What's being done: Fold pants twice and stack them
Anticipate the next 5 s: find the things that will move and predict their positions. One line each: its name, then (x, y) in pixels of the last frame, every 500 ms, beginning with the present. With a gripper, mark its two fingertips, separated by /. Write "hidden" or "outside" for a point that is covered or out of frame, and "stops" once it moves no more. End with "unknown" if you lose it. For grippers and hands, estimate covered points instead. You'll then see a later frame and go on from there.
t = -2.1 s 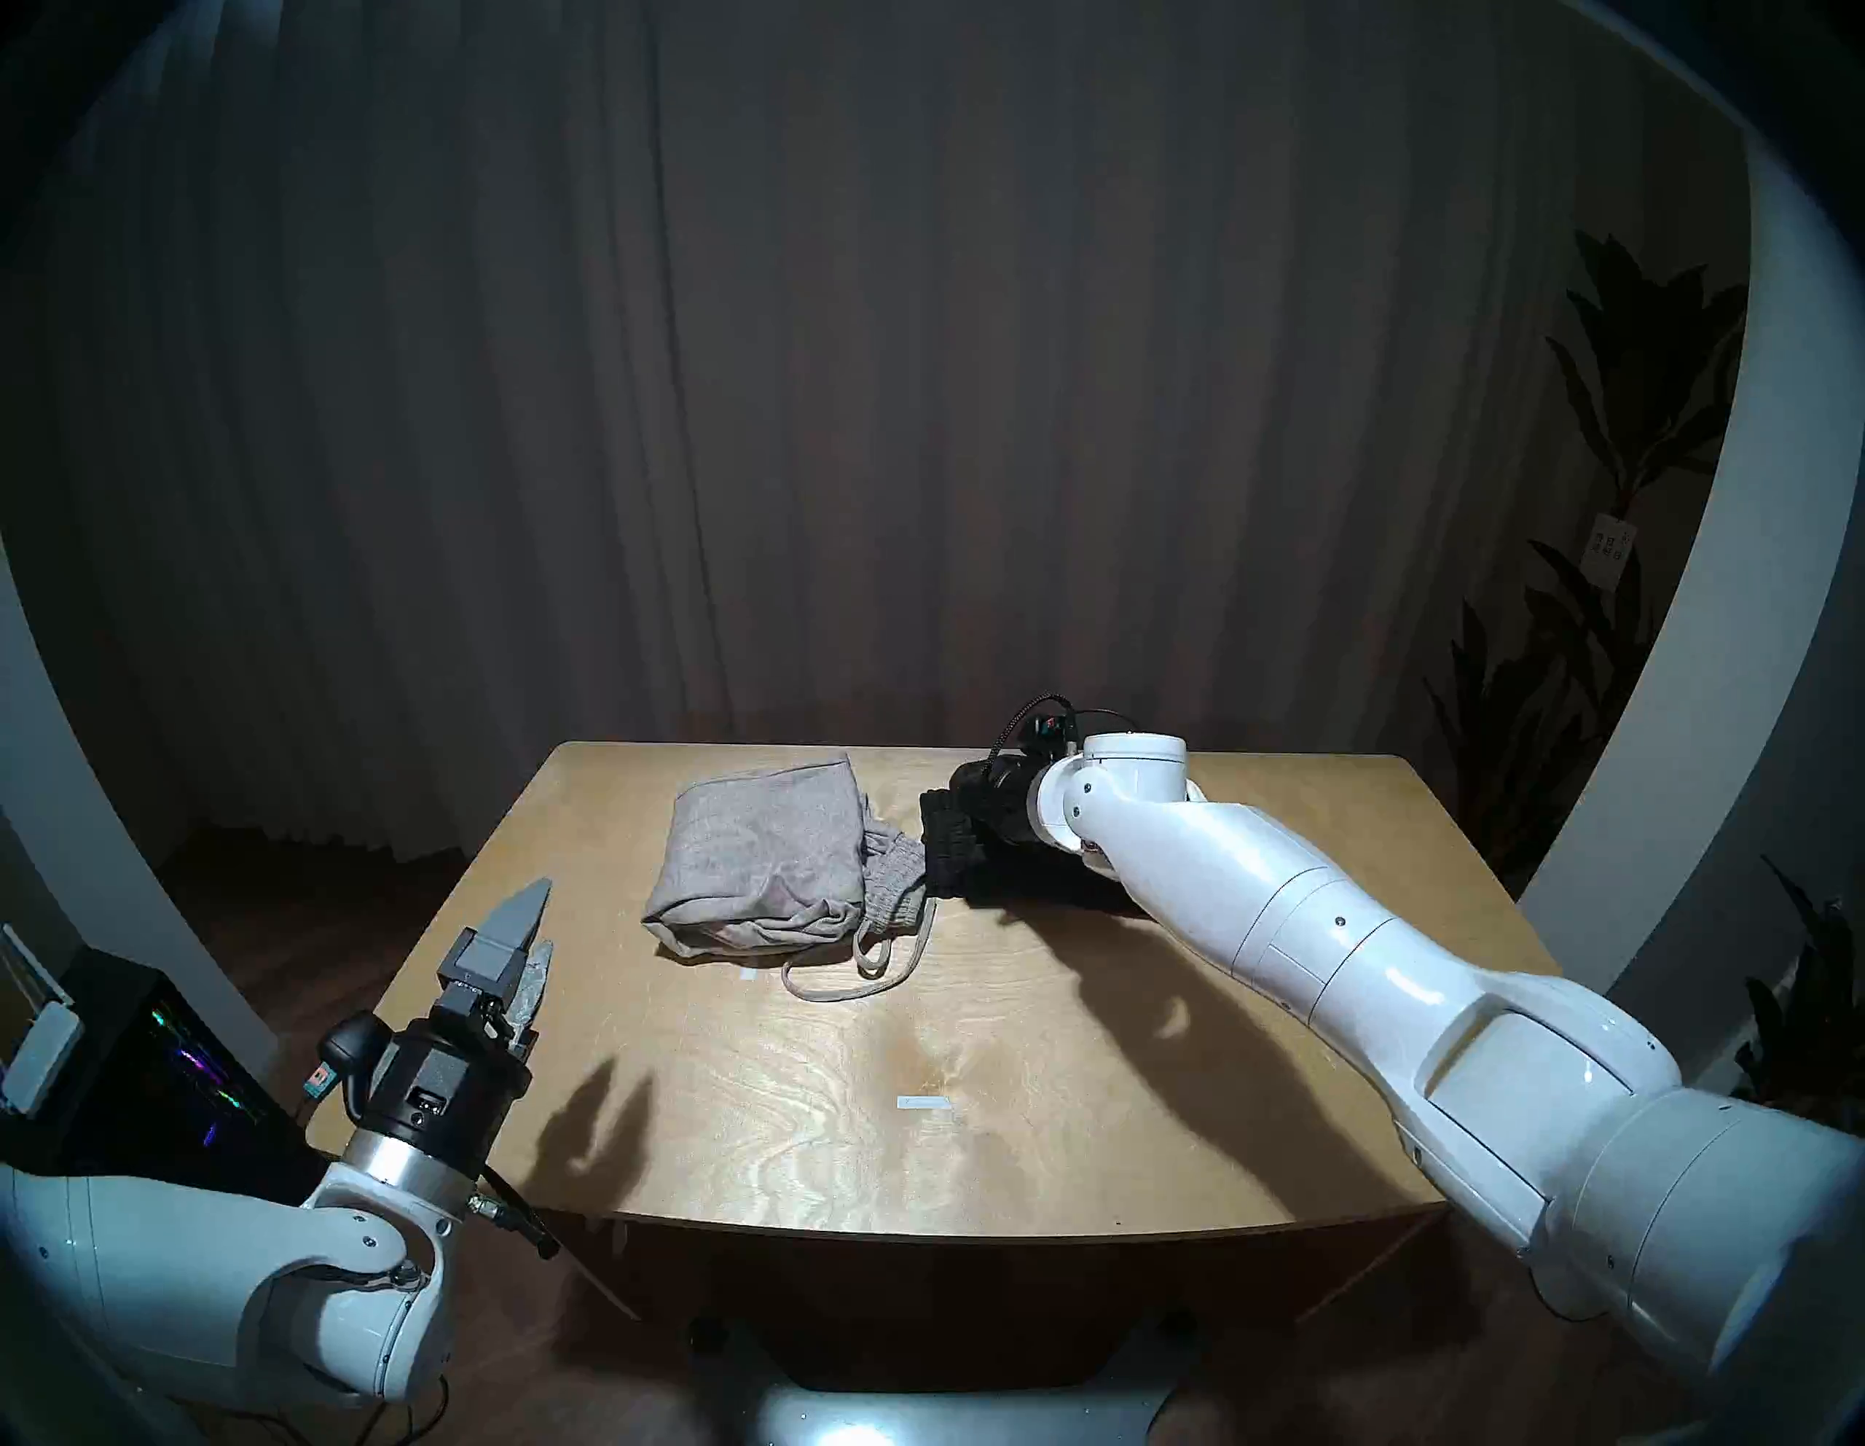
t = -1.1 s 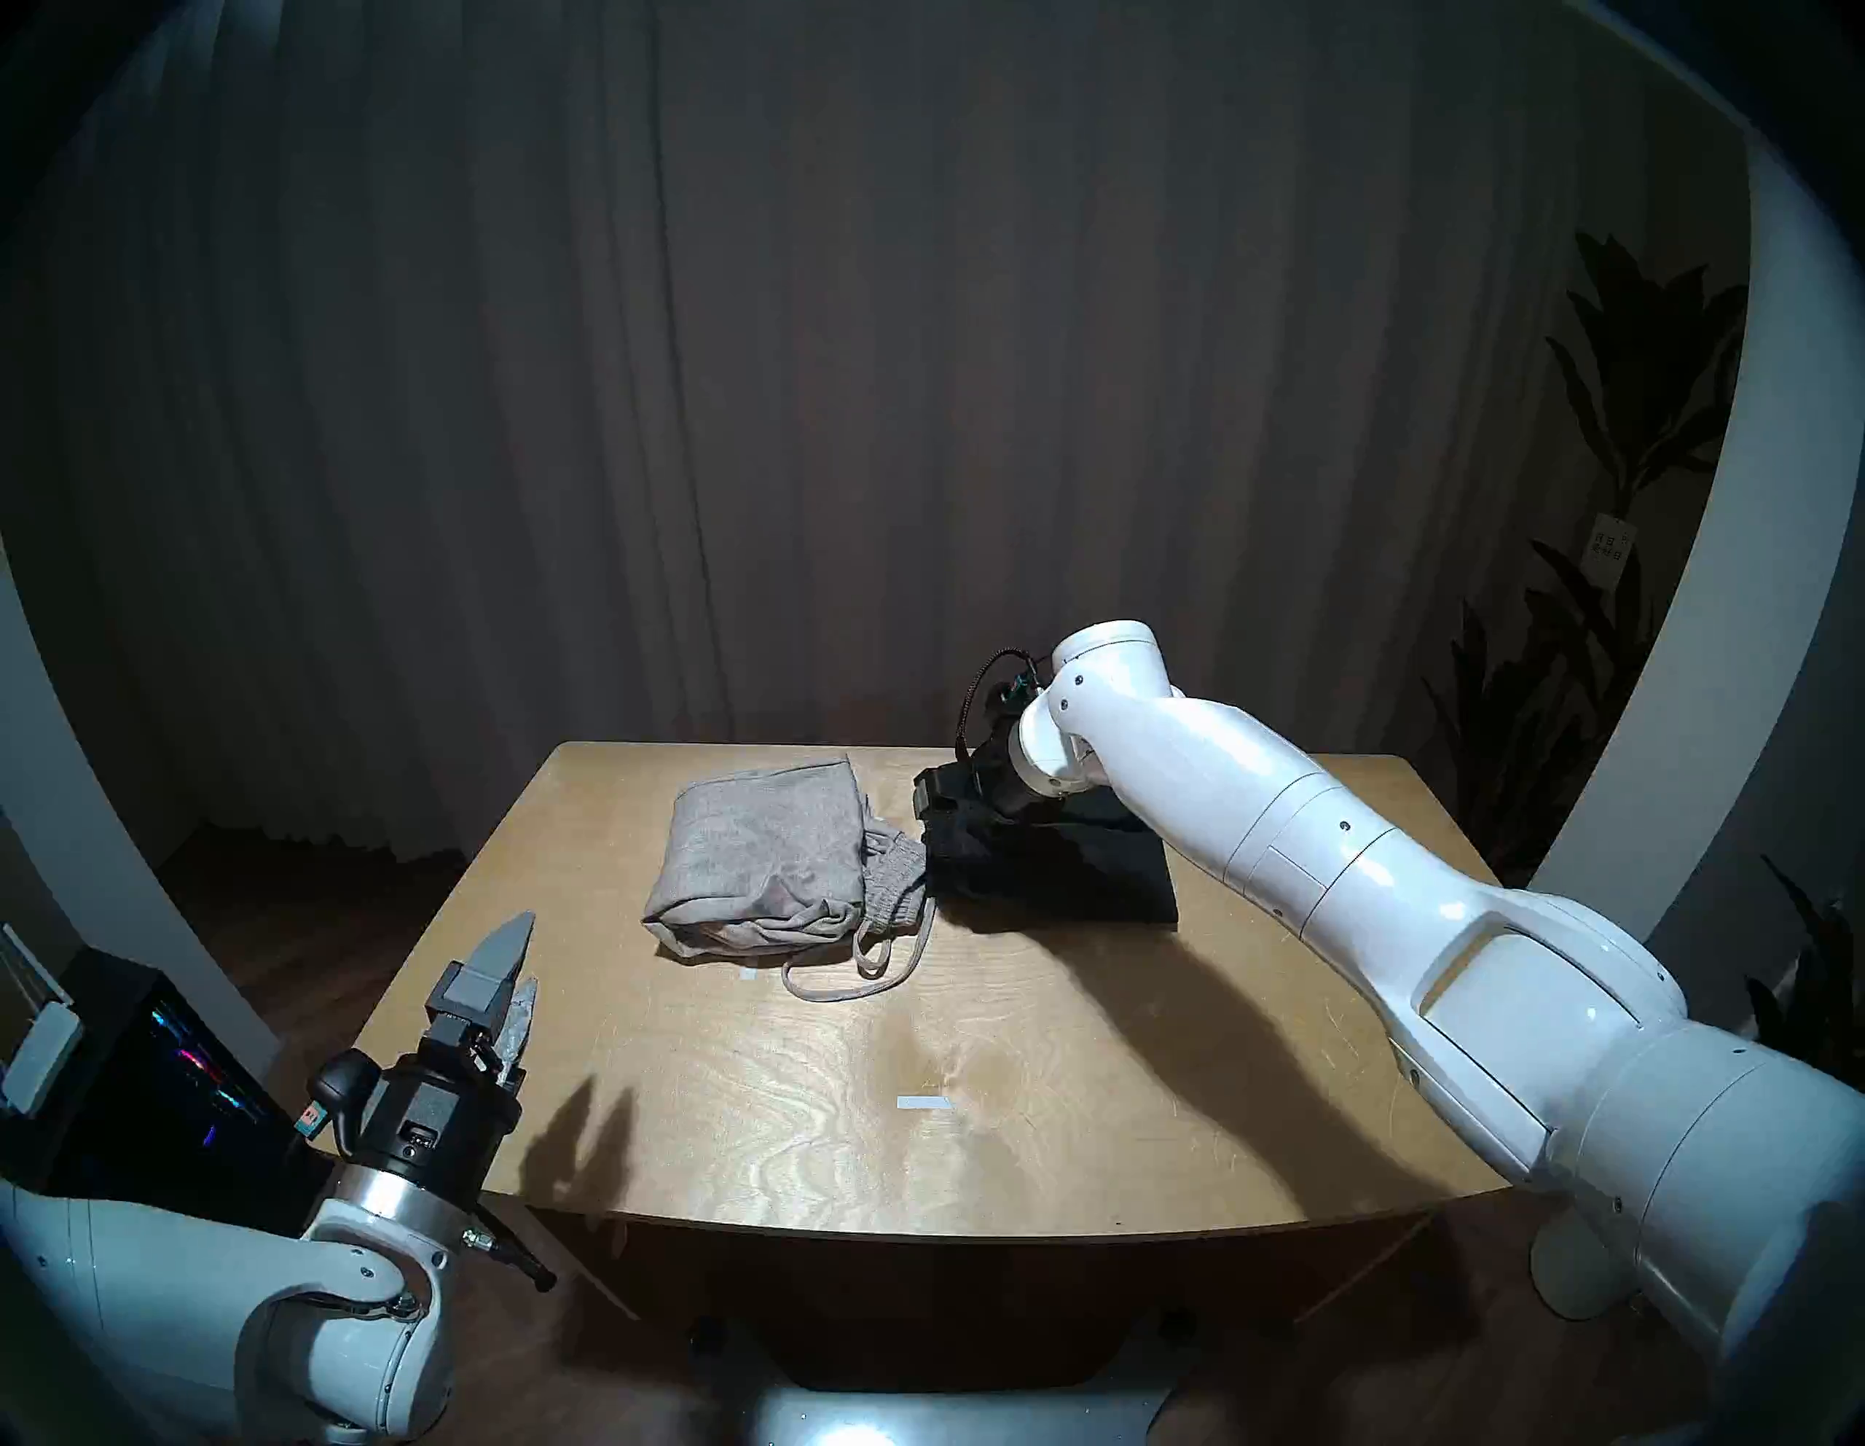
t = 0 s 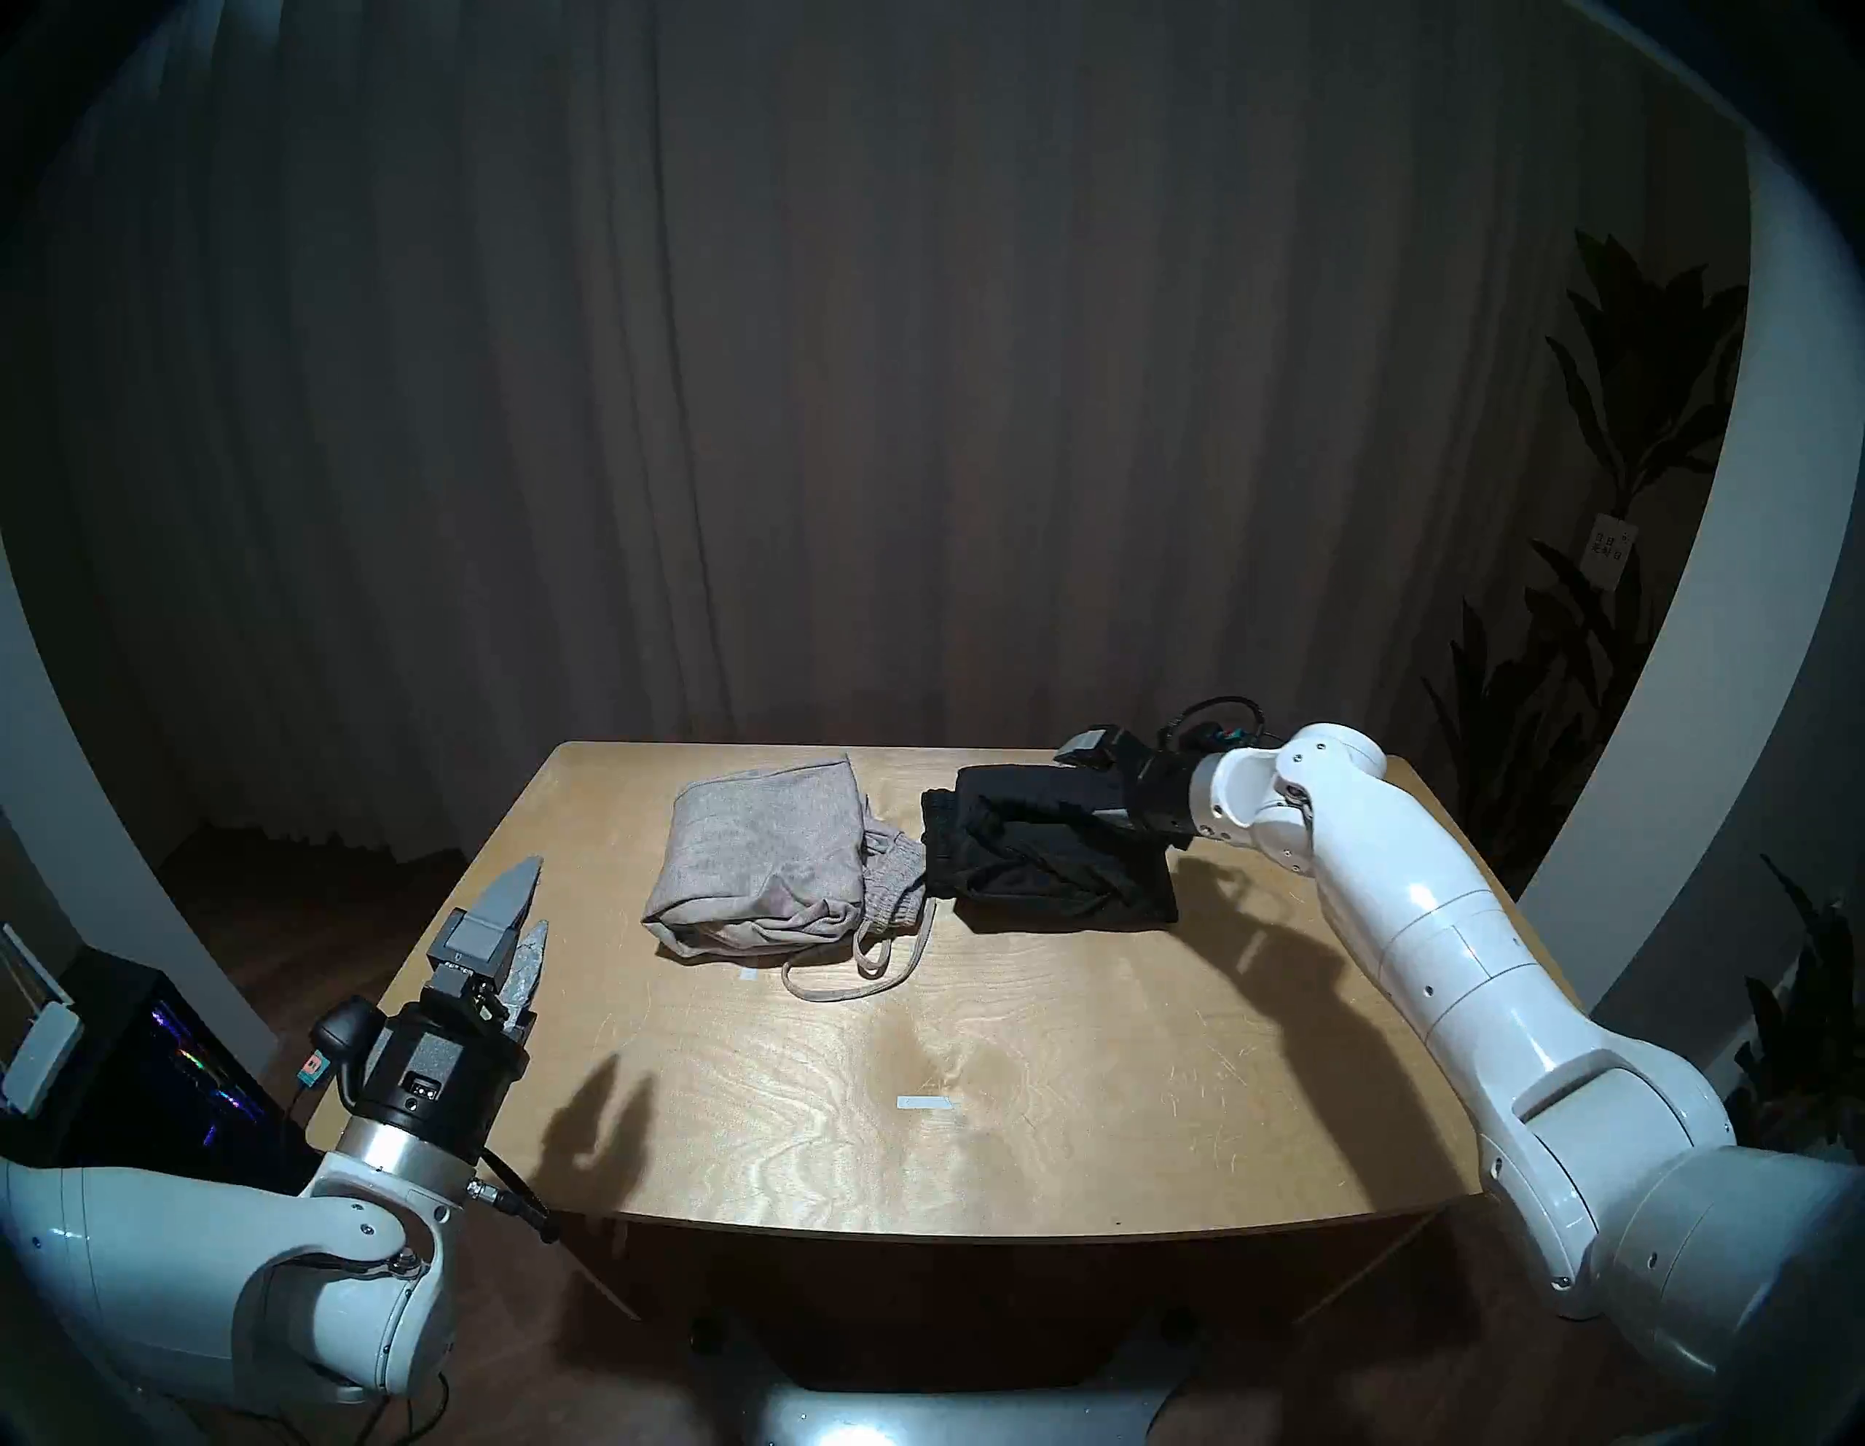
robot's left gripper: (548, 922)/(541, 866) (561, 911)/(550, 854) (577, 906)/(562, 847) (588, 908)/(574, 847) (595, 919)/(583, 857) (605, 923)/(596, 861) (620, 917)/(615, 856) (642, 914)/(644, 854) (663, 907)/(672, 848) stops
robot's right gripper: (1095, 810)/(1059, 758) (1187, 830)/(1168, 769) (1211, 751)/(1220, 683) (1199, 790)/(1228, 724) (1167, 782)/(1218, 722) (1182, 771)/(1235, 710) (1183, 802)/(1203, 728) (1195, 850)/(1201, 772) (1189, 837)/(1201, 760) (1166, 850)/(1182, 776) (1140, 841)/(1154, 770)

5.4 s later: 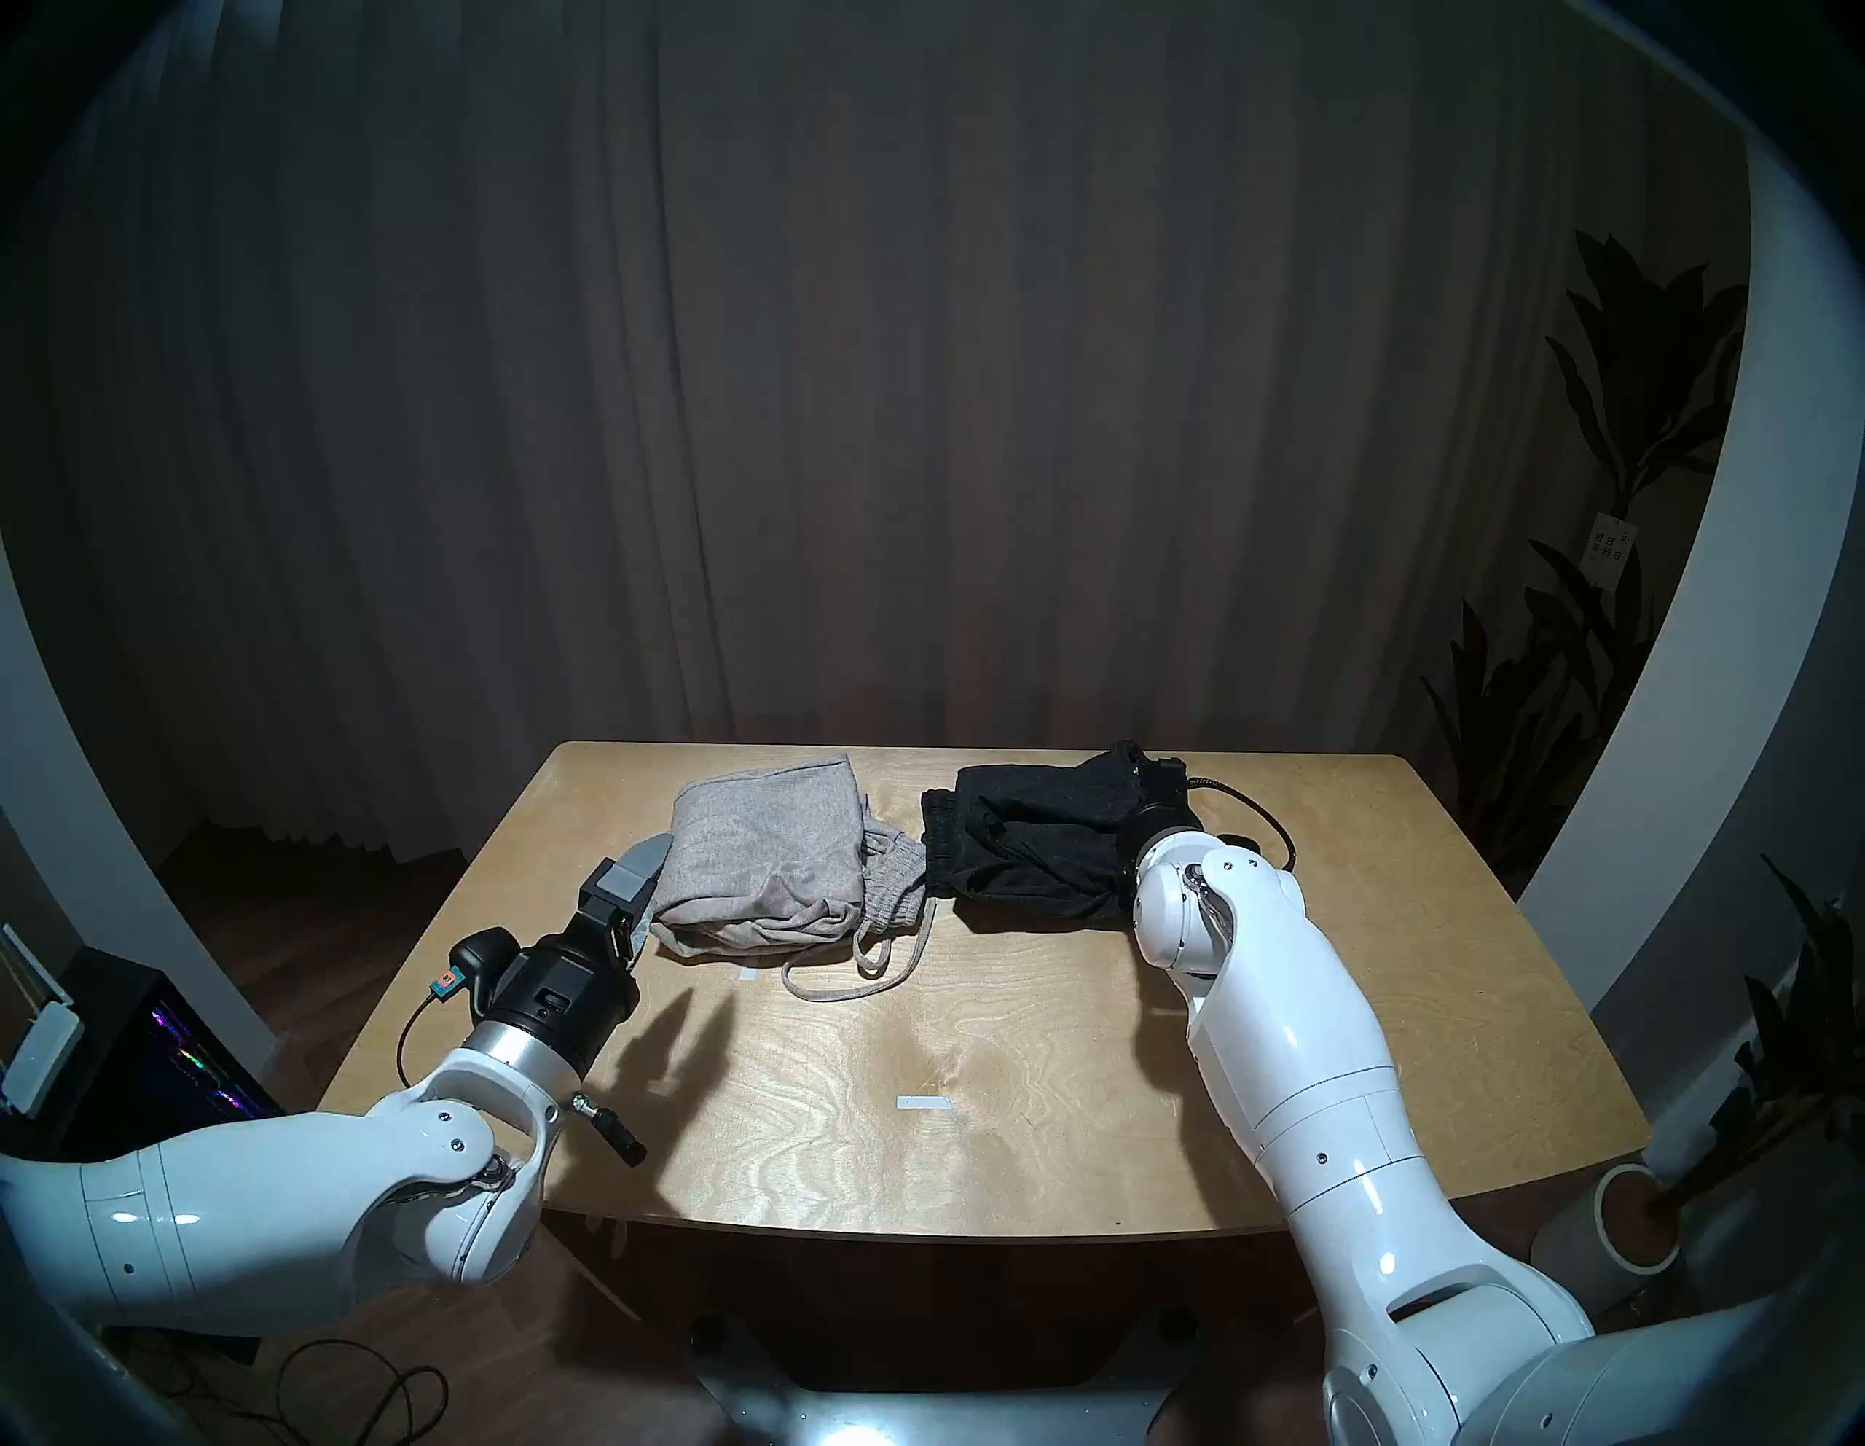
robot's left gripper: (658, 902)/(672, 843) (656, 903)/(669, 844) (656, 905)/(670, 846) (640, 906)/(652, 847) (607, 932)/(620, 871) (588, 950)/(600, 887) (602, 957)/(612, 893) (616, 958)/(624, 895) (628, 958)/(636, 895) (654, 936)/(660, 876) (672, 923)/(678, 865)
robot's right gripper: (1127, 839)/(1138, 769) (1123, 826)/(1134, 756) (1117, 780)/(1118, 778) (1074, 757)/(1074, 755) (1002, 738)/(1002, 736) (978, 743)/(978, 741) (987, 738)/(987, 735) (999, 739)/(998, 678) (990, 740)/(996, 675) (1021, 770)/(1038, 710) (1003, 815)/(1023, 757)

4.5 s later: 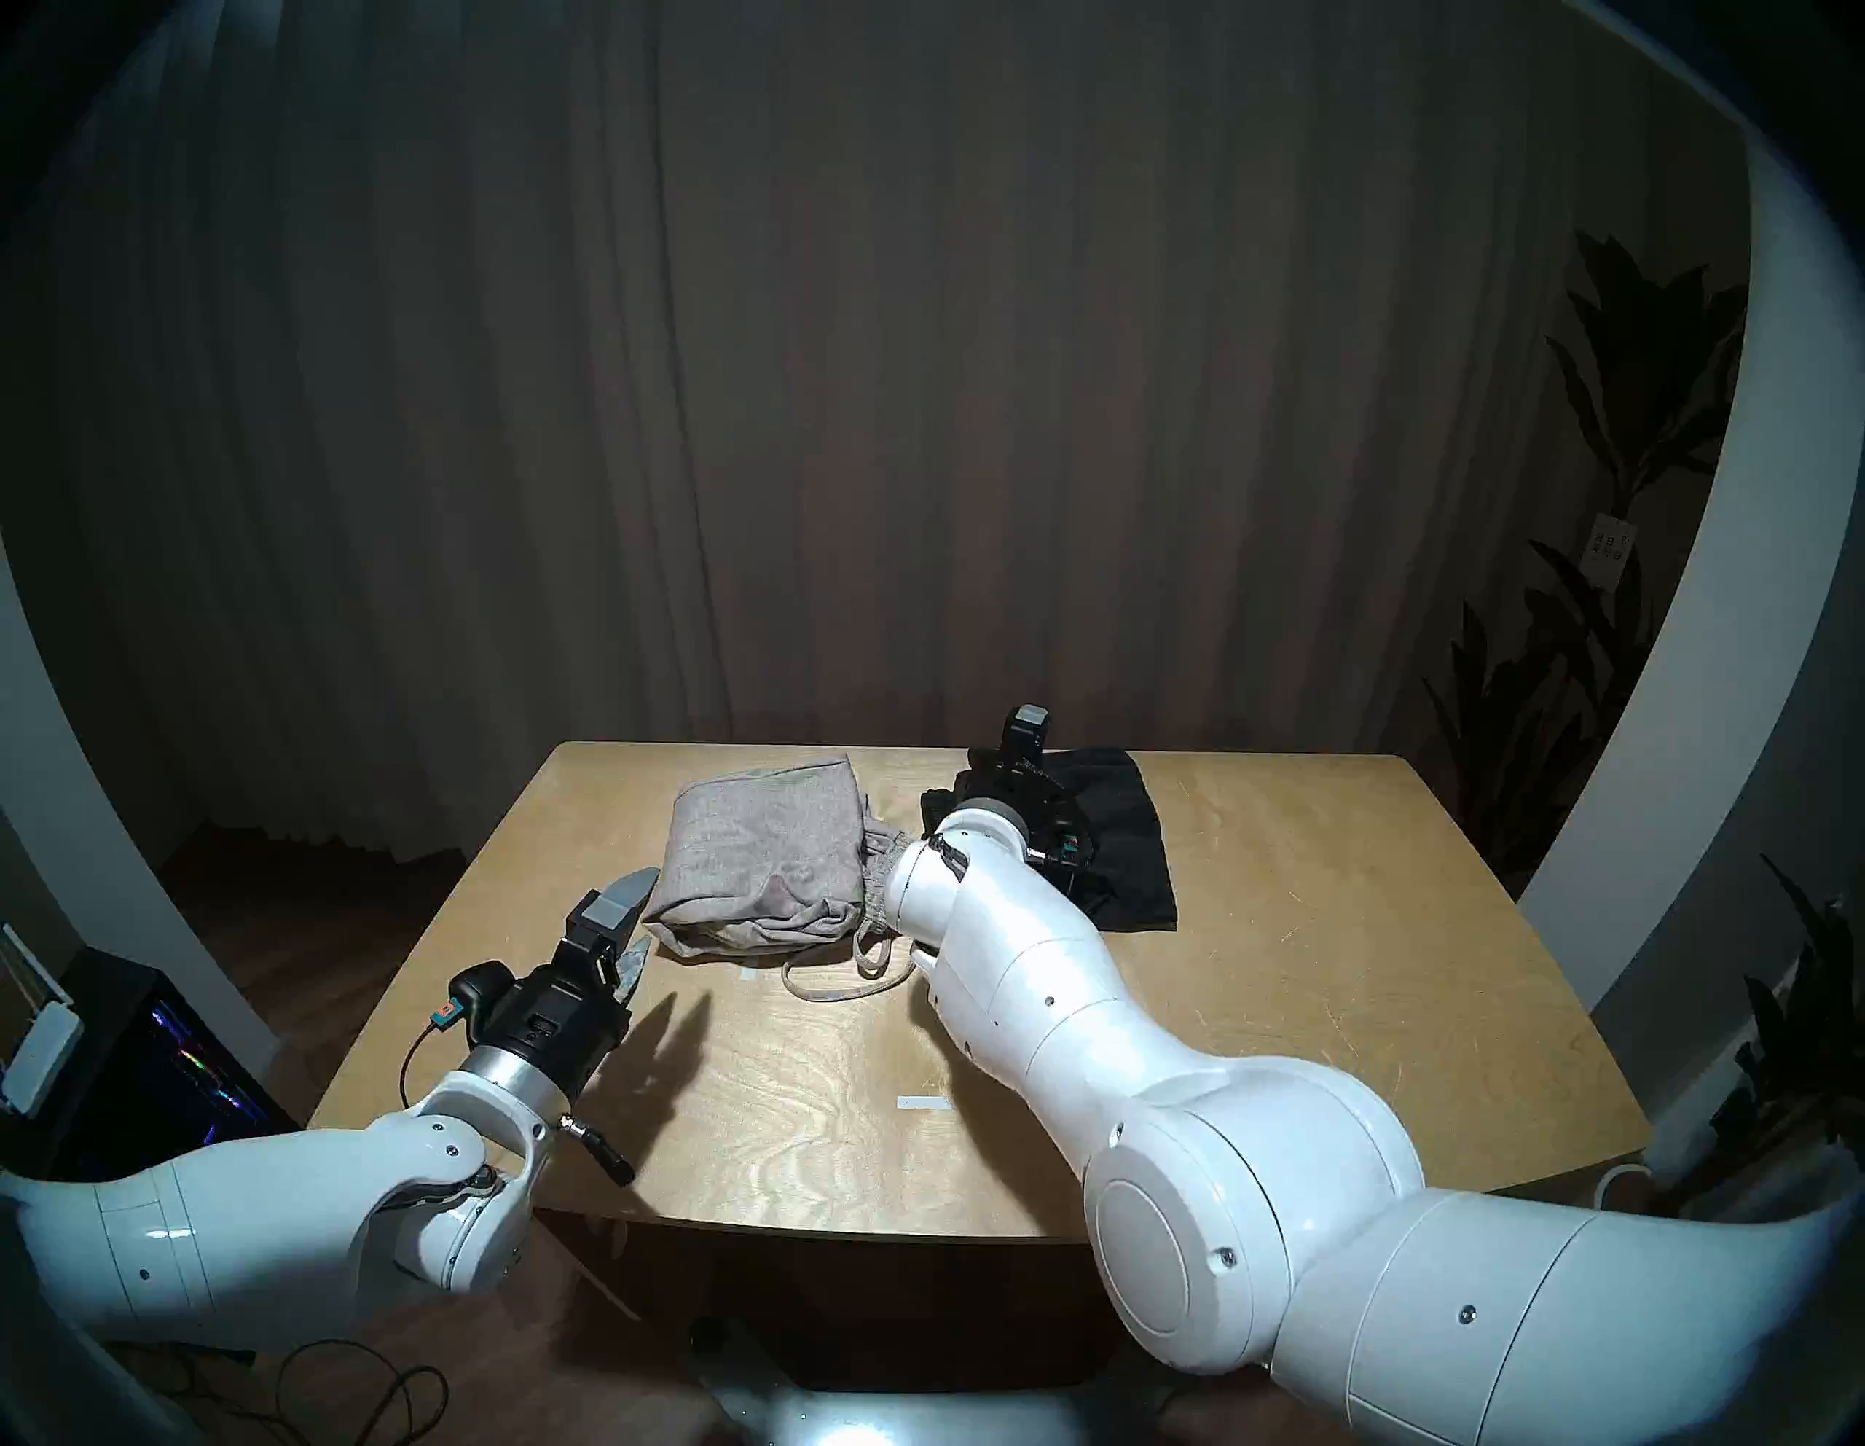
robot's left gripper: (654, 936)/(660, 876) (672, 923)/(678, 865) (690, 920)/(694, 861) (705, 914)/(709, 856) (727, 917)/(729, 858) (753, 921)/(754, 862) (763, 904)/(764, 844) (752, 879)/(754, 819) (748, 870)/(752, 811) (748, 864)/(755, 806) (770, 861)/(780, 804)
robot's right gripper: (1021, 770)/(1038, 710) (1003, 815)/(1023, 757) (996, 826)/(1014, 768) (1012, 815)/(1035, 759) (1004, 812)/(1031, 757) (987, 754)/(1023, 701) (1091, 671)/(1140, 622) (1285, 602)/(1338, 553) (1346, 560)/(1384, 504) (1331, 566)/(1343, 512) (1276, 592)/(1268, 549)

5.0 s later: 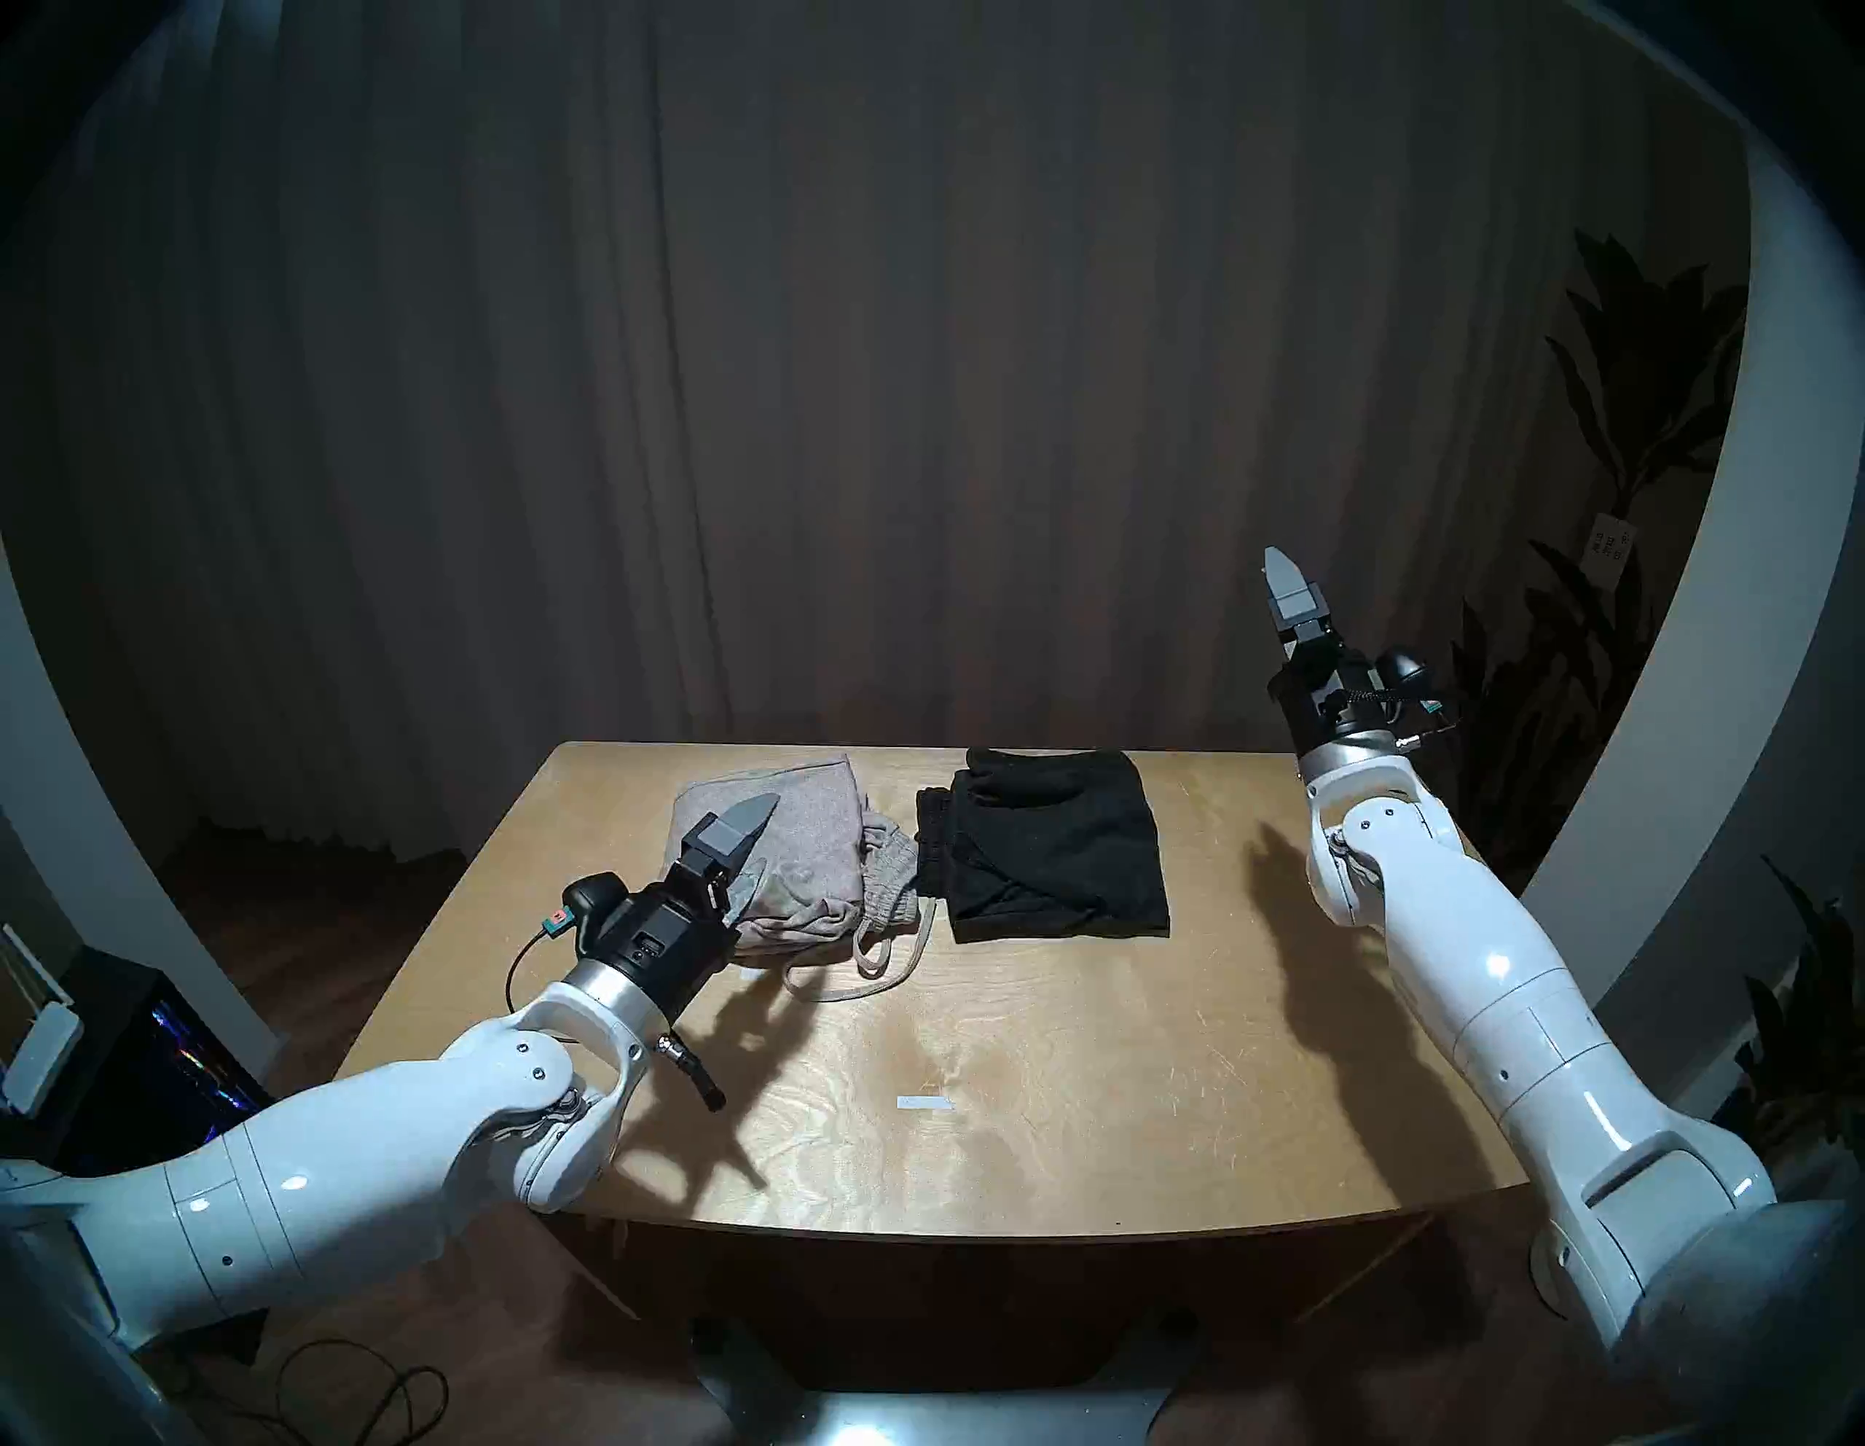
robot's left gripper: (770, 861)/(780, 804) (807, 892)/(824, 837) (833, 908)/(852, 853) (863, 927)/(883, 870) (892, 937)/(910, 876) (911, 937)/(927, 871) (907, 955)/(921, 885) (943, 961)/(954, 887) (976, 942)/(984, 867) (986, 948)/(1000, 872) (987, 940)/(1000, 865)
robot's right gripper: (1276, 592)/(1268, 549) (1255, 624)/(1250, 582) (1193, 718)/(1201, 666) (1175, 796)/(1196, 737) (1173, 850)/(1203, 787) (1208, 861)/(1253, 798) (1247, 857)/(1310, 797) (1285, 893)/(1355, 831) (1258, 907)/(1295, 829) (1231, 980)/(1255, 893) (1215, 991)/(1232, 903)

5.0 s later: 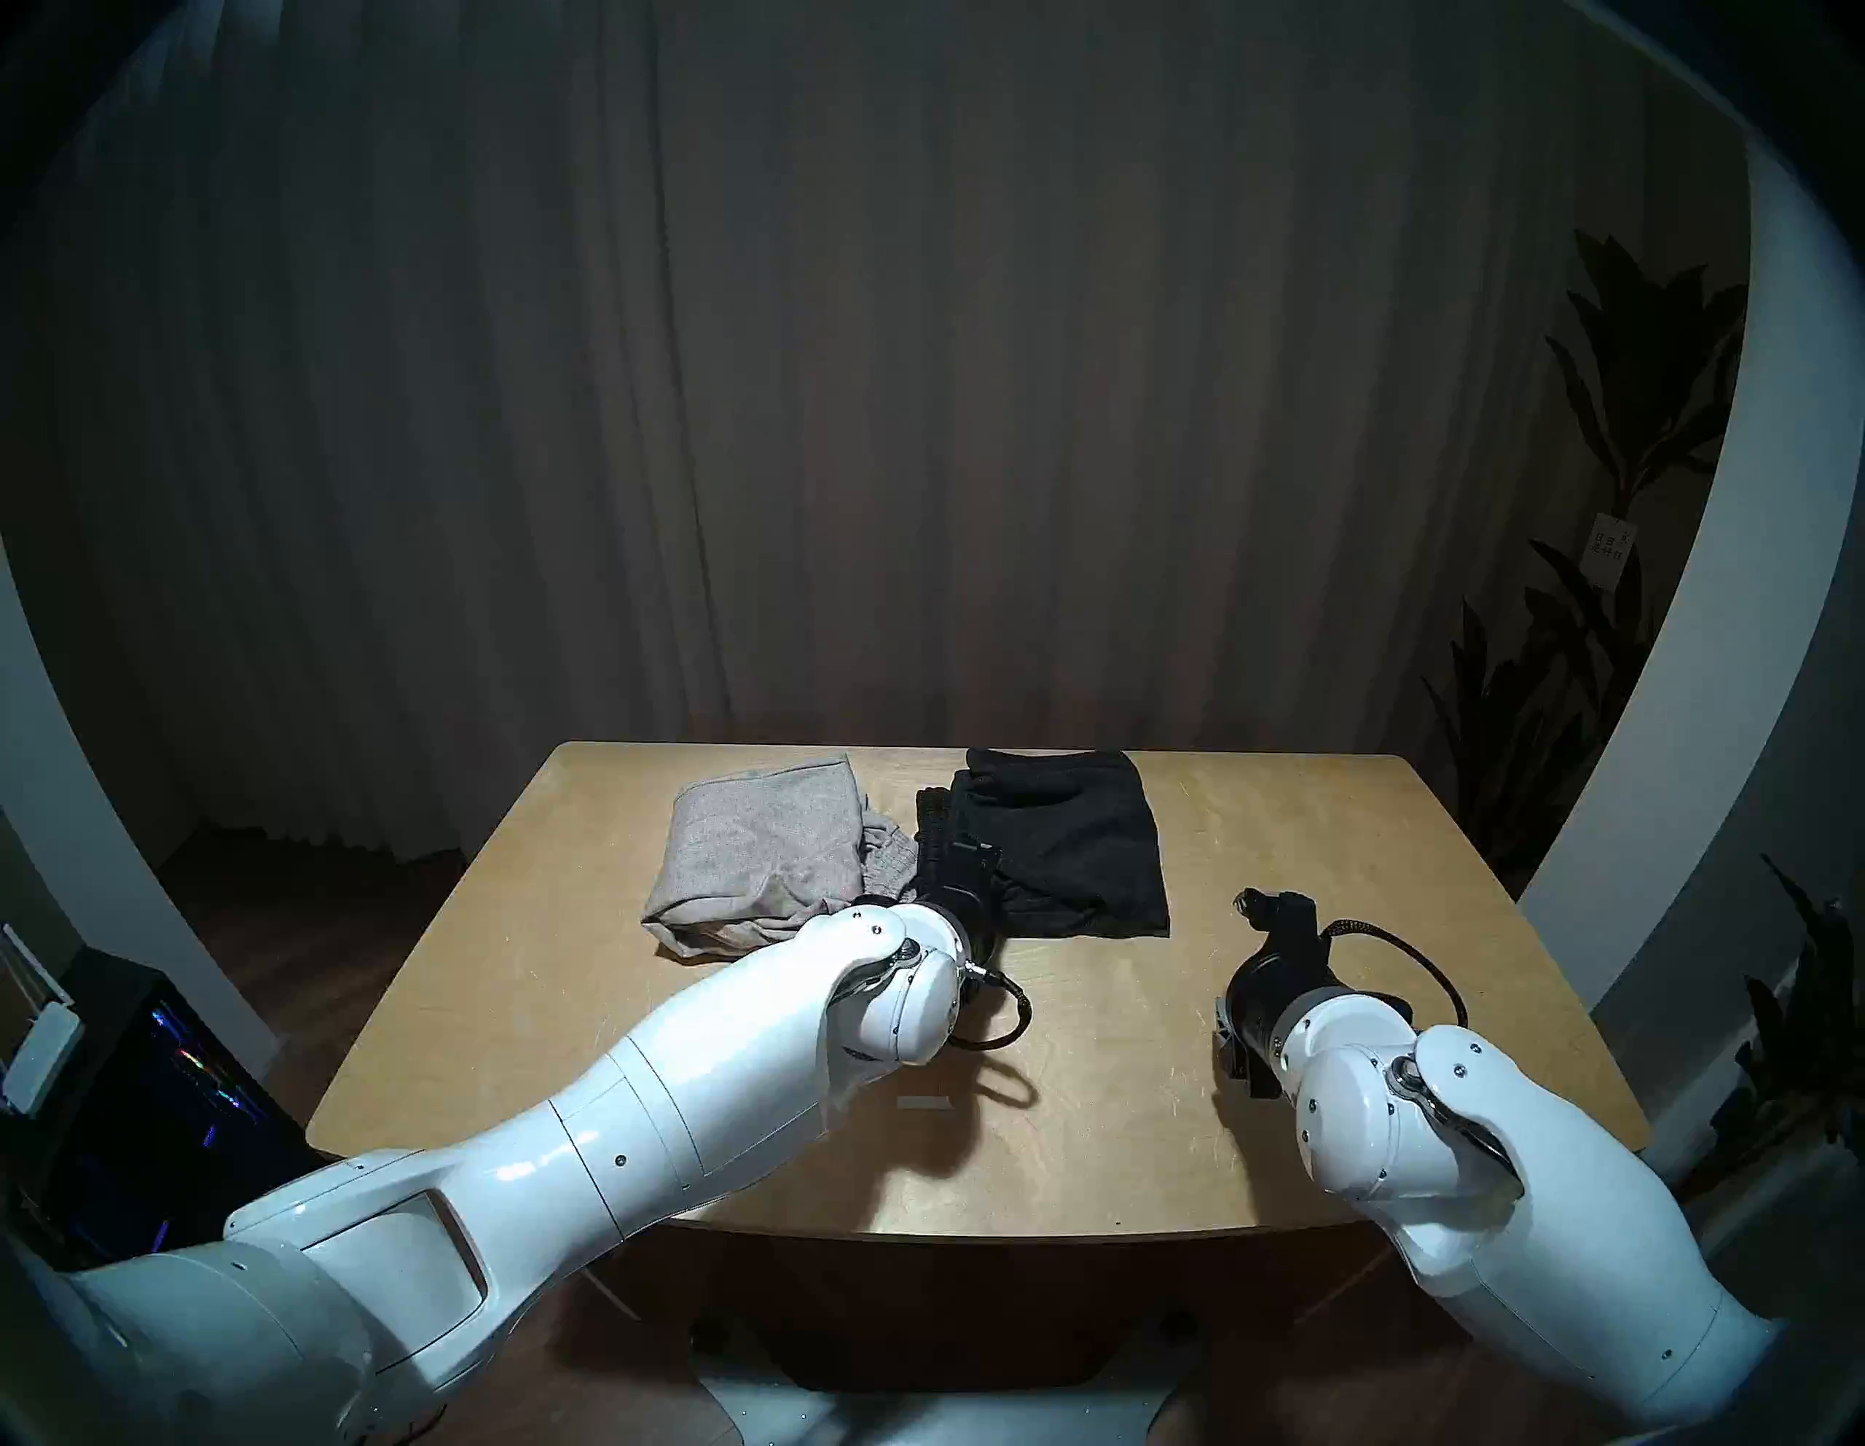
robot's left gripper: (987, 940)/(1000, 865) (989, 933)/(1003, 858) (991, 919)/(1006, 848) (993, 905)/(1008, 836) (995, 895)/(1009, 827) (998, 890)/(1013, 825) (1003, 883)/(1017, 820) (1007, 881)/(1020, 821) (1008, 882)/(1020, 830) (1016, 860)/(1019, 845) (1024, 855)/(1025, 849)
robot's right gripper: (1215, 991)/(1232, 903) (1180, 971)/(1199, 890) (1161, 984)/(1182, 906) (1143, 975)/(1161, 898) (1137, 952)/(1154, 877) (1125, 928)/(1139, 854) (1118, 907)/(1134, 837) (1116, 893)/(1132, 827) (1116, 884)/(1127, 840) (1126, 863)/(1127, 860) (1134, 835)/(1135, 831)

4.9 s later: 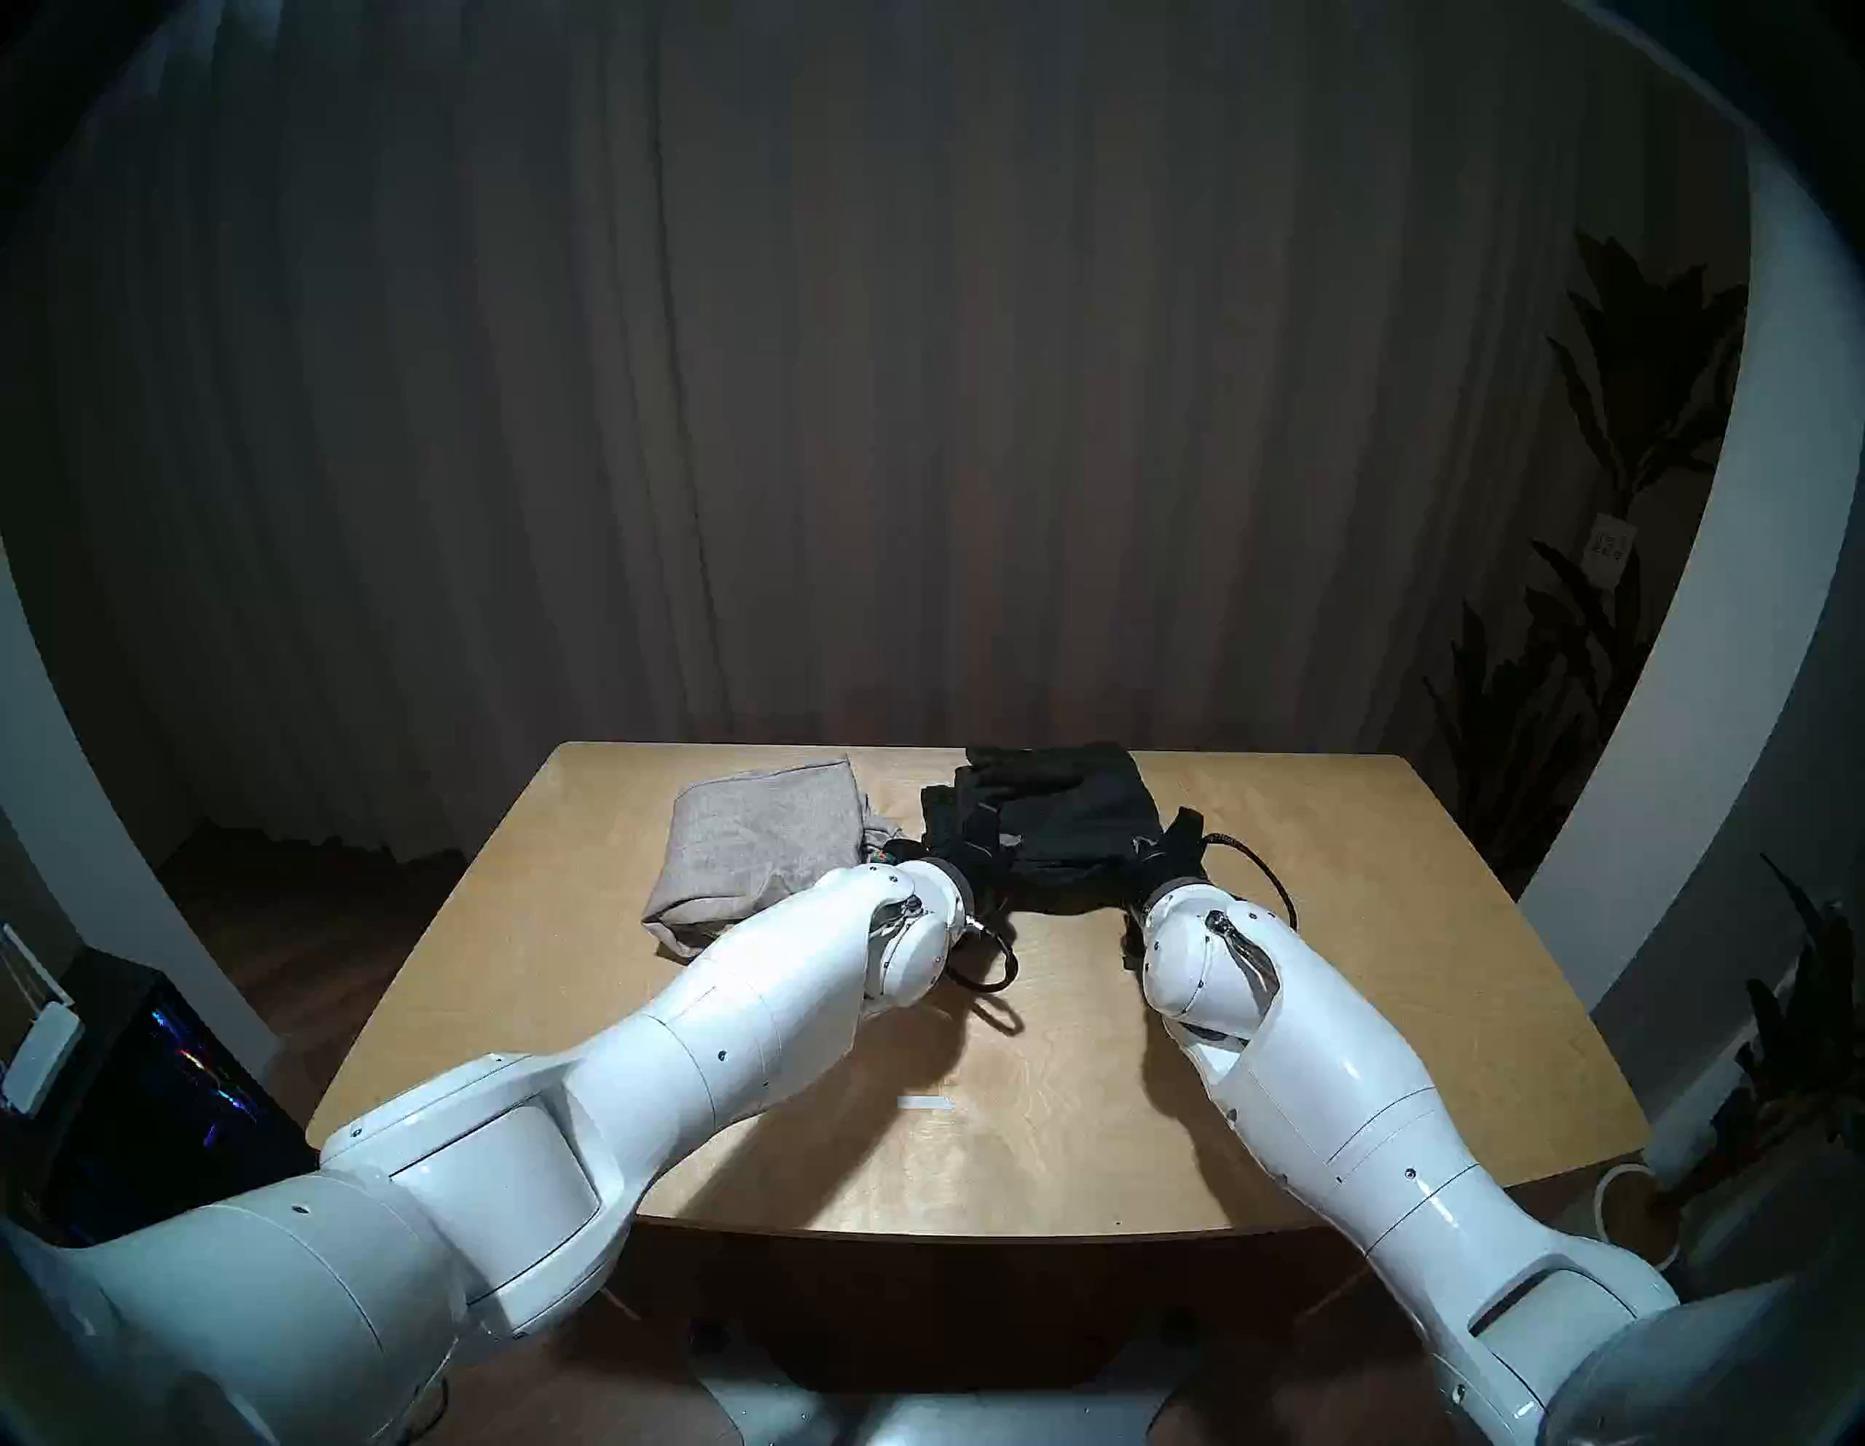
black folded pants: (1046, 828) (1048, 815) (1049, 800) (1047, 774) (1041, 743) (1027, 713) (987, 690) (920, 682) (850, 676) (803, 685) (772, 720)
robot's left gripper: (1023, 854)/(1024, 848) (1017, 829)/(1019, 824) (1017, 787)/(1018, 782) (1004, 750)/(1006, 744) (995, 704)/(996, 698) (988, 669)/(990, 663) (944, 643)/(945, 637) (872, 641)/(874, 635) (804, 630)/(806, 625) (770, 645)/(771, 640) (723, 688)/(725, 683)
robot's right gripper: (1133, 844)/(1134, 840) (1131, 803)/(1133, 800) (1137, 777)/(1139, 774) (1128, 733)/(1130, 729) (1122, 683)/(1125, 680) (1115, 649)/(1118, 646) (1071, 630)/(1073, 627) (995, 628)/(998, 625) (924, 616)/(925, 613) (883, 613)/(885, 610) (832, 673)/(833, 670)

